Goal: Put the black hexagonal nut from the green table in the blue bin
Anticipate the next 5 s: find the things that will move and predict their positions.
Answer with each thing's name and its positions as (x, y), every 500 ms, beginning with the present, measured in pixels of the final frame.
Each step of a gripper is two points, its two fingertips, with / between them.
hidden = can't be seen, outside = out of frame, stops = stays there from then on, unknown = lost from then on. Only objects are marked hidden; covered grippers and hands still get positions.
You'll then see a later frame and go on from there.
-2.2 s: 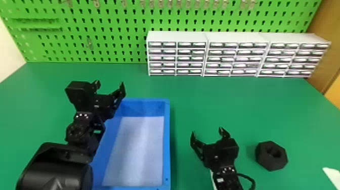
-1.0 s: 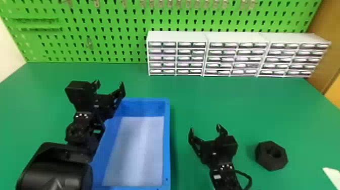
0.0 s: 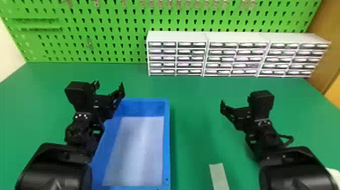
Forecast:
robot's right gripper: (224, 98)/(248, 95) (245, 95)/(270, 92) (261, 103)/(288, 97) (271, 112)/(298, 105) (280, 124)/(306, 116) (277, 137)/(300, 128) (275, 142)/(296, 132) (273, 147)/(293, 137) (270, 151)/(289, 143) (272, 153)/(282, 148) (275, 151)/(279, 149)

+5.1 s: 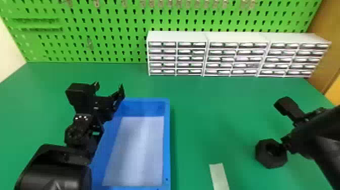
black hexagonal nut: (271, 153) (271, 146) (256, 129) (230, 109) (209, 94) (191, 84) (164, 81) (140, 95) (129, 113) (130, 120) (131, 127)
robot's left gripper: (102, 82)/(123, 84) (103, 82)/(123, 84) (103, 82)/(123, 84) (102, 81)/(123, 83) (100, 80)/(121, 82) (87, 75)/(109, 77) (79, 73)/(102, 74) (77, 70)/(100, 71) stops
robot's right gripper: (275, 150)/(279, 148) (276, 143)/(281, 141) (262, 126)/(267, 123) (232, 105)/(236, 103) (208, 90)/(212, 88) (194, 78)/(199, 75) (168, 74)/(173, 72) (144, 88)/(148, 84) (132, 106)/(136, 102) (130, 117)/(133, 112) (131, 125)/(134, 120)

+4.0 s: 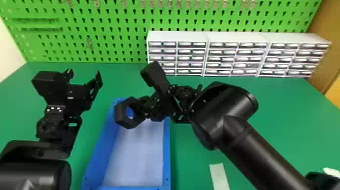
black hexagonal nut: (129, 113) (130, 120) (131, 127) (133, 132) (131, 128) (129, 124) stops
robot's right gripper: (132, 106)/(136, 102) (130, 117)/(133, 112) (131, 125)/(134, 120) (132, 126)/(140, 116) (134, 126)/(144, 111) (135, 124)/(146, 109) (141, 110)/(153, 96) (153, 87)/(167, 76) (173, 73)/(188, 66) (194, 68)/(210, 63) (216, 72)/(233, 70)

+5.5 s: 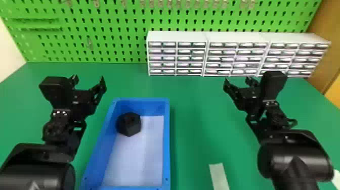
robot's left gripper: (81, 75)/(104, 76) (77, 82)/(99, 81) (79, 80)/(100, 80) (77, 80)/(99, 80) (76, 79)/(98, 79) (76, 79)/(98, 80) (76, 80)/(98, 80) (77, 79)/(99, 79) (77, 80)/(99, 81) (76, 82)/(98, 83) (80, 80)/(102, 81)
robot's right gripper: (227, 77)/(246, 76) (227, 82)/(246, 81) (225, 83)/(243, 83) (233, 83)/(252, 83) (233, 84)/(252, 83) (237, 86)/(256, 86) (237, 86)/(257, 86) stops

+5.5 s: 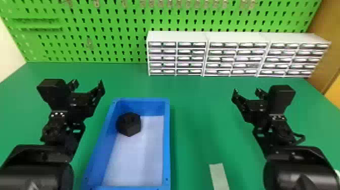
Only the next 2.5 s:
robot's left gripper: (81, 79)/(103, 80) (83, 81)/(104, 82) (85, 85)/(106, 86) stops

